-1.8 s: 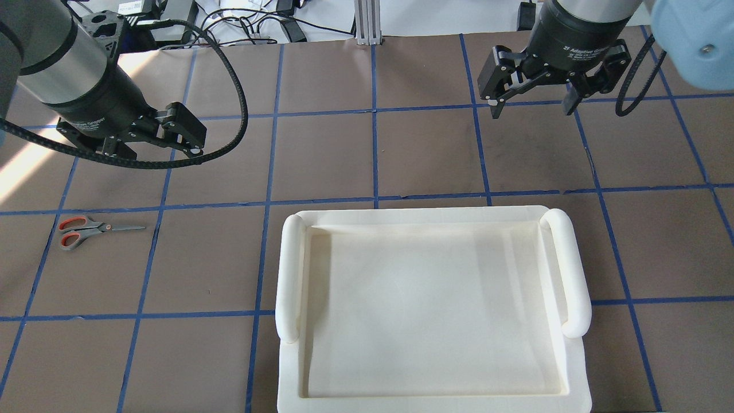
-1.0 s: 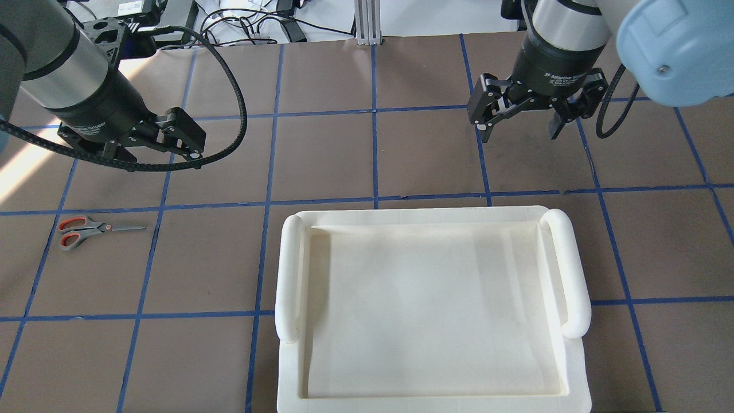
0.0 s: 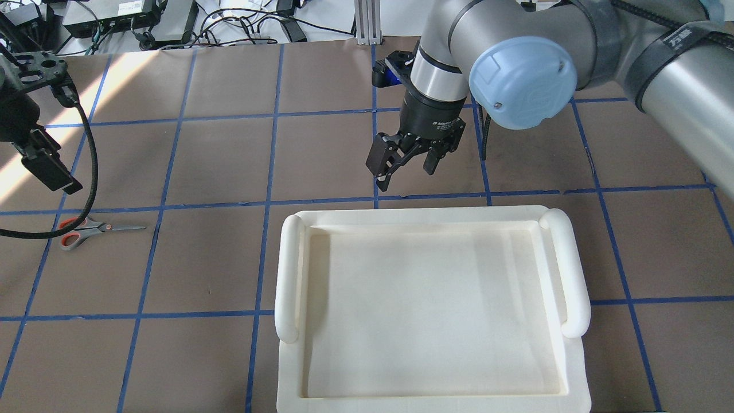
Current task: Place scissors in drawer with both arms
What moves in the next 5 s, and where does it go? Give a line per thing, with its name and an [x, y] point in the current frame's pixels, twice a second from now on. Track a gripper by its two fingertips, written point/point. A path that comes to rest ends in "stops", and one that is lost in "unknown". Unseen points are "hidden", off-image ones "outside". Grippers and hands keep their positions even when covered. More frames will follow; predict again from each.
orange-handled scissors: [94, 231] [94, 231] [94, 231] [94, 231] [94, 231] [94, 231] [94, 231] [94, 231] [94, 229] [90, 213] [86, 198]
robot's left gripper: [58, 153]/[78, 189] [78, 158]/[67, 197] [86, 174]/[66, 208] [88, 196]/[67, 228] [104, 210]/[87, 241] [107, 213]/[92, 243] [108, 214]/[93, 241] [108, 216]/[95, 240] [106, 219]/[99, 231] [103, 206]/[96, 218] [98, 190]/[91, 202]
robot's right gripper: [384, 186]/[427, 171] [399, 191]/[415, 159] [419, 200]/[412, 166] [414, 214]/[406, 182] [404, 221]/[400, 190] [402, 228]/[398, 198] [411, 231]/[407, 206] [411, 233]/[407, 209] [412, 234]/[408, 210] [407, 219]/[404, 199] [402, 196]/[399, 177]

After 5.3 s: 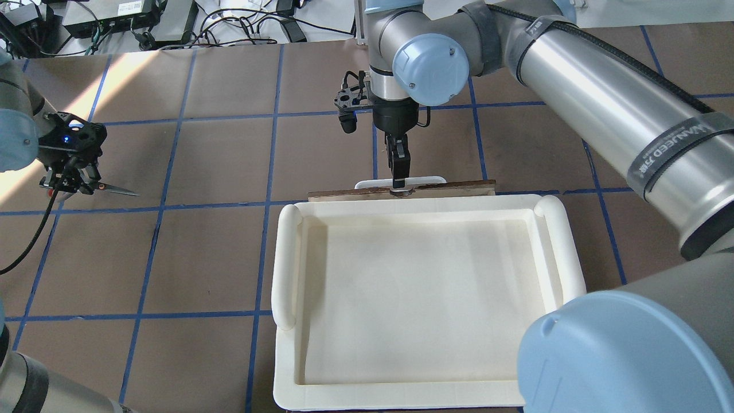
orange-handled scissors: [86, 188] [99, 180] [125, 168] [173, 160] [239, 165] [297, 180] [335, 194] [360, 205] [365, 209] [370, 218] [370, 218]
wooden drawer with white handle: [405, 227] [404, 213] [402, 203] [404, 193] stops
robot's left gripper: [99, 181]/[92, 193] [108, 172]/[100, 185] [133, 161]/[126, 174] [185, 152]/[181, 165] [251, 157]/[250, 171] [306, 172]/[308, 187] [342, 189]/[345, 204] [366, 201]/[370, 216] [372, 206]/[376, 221] [368, 192]/[376, 220] [319, 144]/[336, 172]
robot's right gripper: [399, 185]/[396, 166] [399, 170]/[395, 150] [397, 161]/[393, 140] [397, 151]/[393, 129] [398, 150]/[394, 122] [403, 126]/[400, 89] [450, 106]/[459, 62] [478, 118]/[518, 83] [483, 116]/[548, 102] [488, 119]/[557, 112] [498, 108]/[568, 101]

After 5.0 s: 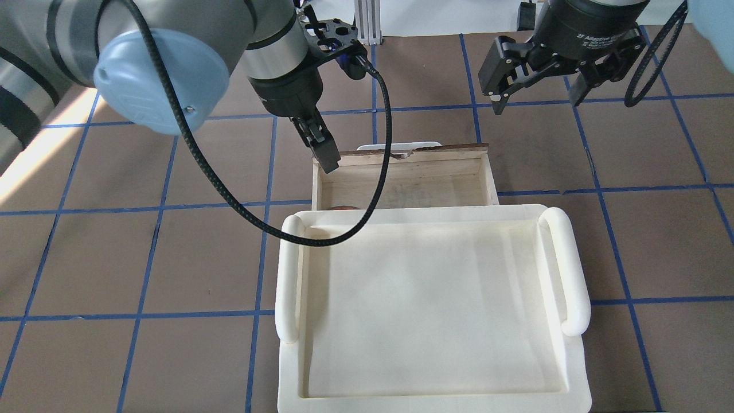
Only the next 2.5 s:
robot's left gripper: [315, 142]/[333, 170] [250, 122]/[291, 136] [174, 118]/[232, 118] [148, 121]/[209, 120] [141, 125]/[204, 124] [142, 131]/[204, 131]

